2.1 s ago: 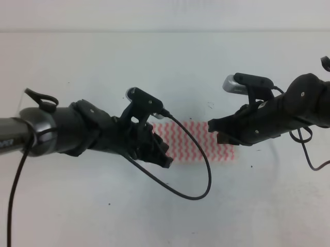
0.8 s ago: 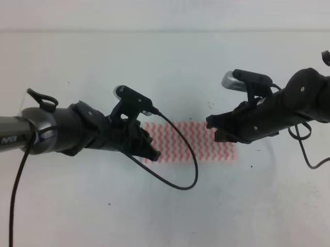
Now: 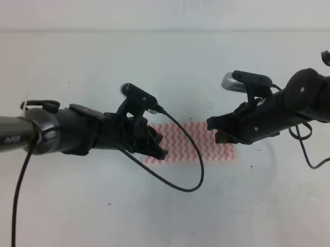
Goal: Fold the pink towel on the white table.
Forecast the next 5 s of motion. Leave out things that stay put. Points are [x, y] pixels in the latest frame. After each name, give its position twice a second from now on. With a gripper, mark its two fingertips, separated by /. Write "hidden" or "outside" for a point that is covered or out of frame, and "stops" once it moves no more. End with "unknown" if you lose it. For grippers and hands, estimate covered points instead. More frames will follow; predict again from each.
robot's left gripper: [160, 135]/[160, 135] [157, 139]/[157, 139] [157, 143]/[158, 143] [158, 144]/[158, 144] [158, 145]/[158, 145] [159, 145]/[159, 145] [159, 145]/[159, 145] [159, 145]/[159, 145] [159, 145]/[159, 145] [161, 146]/[161, 146] [162, 146]/[162, 146]
robot's right gripper: [215, 139]/[218, 140] [215, 145]/[218, 145] [221, 141]/[231, 143] [218, 136]/[242, 143] [213, 138]/[237, 144] [214, 140]/[238, 146] [215, 148]/[236, 154] [218, 153]/[233, 157] [226, 156]/[228, 156] [221, 141]/[222, 141] [200, 131]/[200, 131]

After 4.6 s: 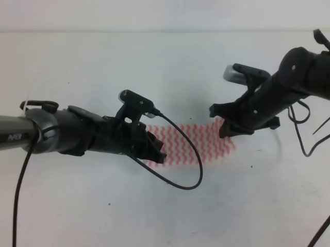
pink zigzag towel: [190, 144] [183, 145] [178, 146] [178, 146] [175, 146] [172, 146] stops
robot's left gripper: [161, 147]/[161, 147] [162, 145]/[162, 145] [160, 134]/[161, 134] [159, 150]/[159, 150] [158, 152]/[158, 152] [158, 151]/[158, 151] [153, 148]/[153, 148] [151, 148]/[151, 148] [151, 151]/[151, 151] [153, 153]/[153, 153] [153, 153]/[153, 153]
robot's right gripper: [219, 139]/[219, 139] [198, 131]/[198, 131] [196, 131]/[196, 131] [196, 133]/[196, 133] [182, 131]/[183, 131] [167, 133]/[168, 133] [165, 136]/[165, 136] [163, 136]/[163, 136] stops

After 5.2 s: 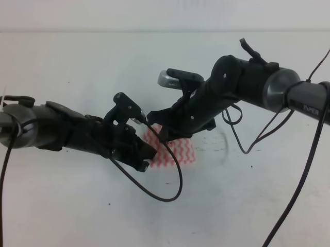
robot's left gripper: [153, 153]/[153, 153] [154, 153]/[154, 153] [154, 153]/[154, 153] [154, 152]/[154, 152] [149, 152]/[149, 152] [149, 151]/[149, 151] [151, 145]/[151, 145] [150, 146]/[150, 146] [148, 145]/[148, 145] [133, 123]/[133, 123] [128, 118]/[128, 118]
robot's right gripper: [160, 138]/[160, 138] [159, 136]/[159, 136] [157, 137]/[158, 137] [157, 137]/[157, 137] [157, 138]/[158, 138] [157, 137]/[157, 137] [156, 137]/[157, 137] [153, 136]/[157, 136] [148, 136]/[160, 138] [155, 143]/[162, 144] [156, 152]/[156, 152]

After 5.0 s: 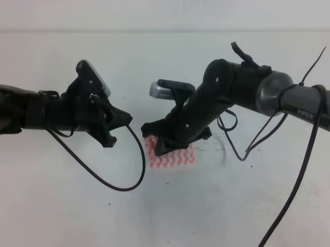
robot's left gripper: [128, 118]/[128, 118] [129, 118]/[129, 118] [129, 118]/[129, 118] [129, 119]/[129, 119] [129, 119]/[129, 119] [131, 120]/[131, 120] [142, 122]/[142, 122] [173, 139]/[173, 139] [181, 156]/[181, 156] [186, 135]/[186, 135] [186, 126]/[186, 126]
robot's right gripper: [156, 152]/[156, 152] [154, 159]/[154, 159] [151, 159]/[151, 159] [146, 141]/[146, 141] [143, 139]/[143, 139] [146, 135]/[146, 135] [158, 121]/[158, 121] [192, 94]/[192, 94] [199, 89]/[199, 89] stops

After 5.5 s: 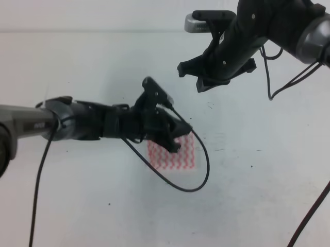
robot's left gripper: [189, 131]/[189, 131] [184, 145]/[184, 145] [185, 150]/[185, 150] [176, 109]/[176, 109] [124, 79]/[124, 79] [60, 115]/[60, 115] [0, 170]/[1, 170] outside outside outside outside
robot's right gripper: [198, 89]/[198, 89] [198, 88]/[198, 88] [198, 89]/[198, 89] [206, 73]/[206, 73] [253, 35]/[253, 35] outside outside outside outside outside outside

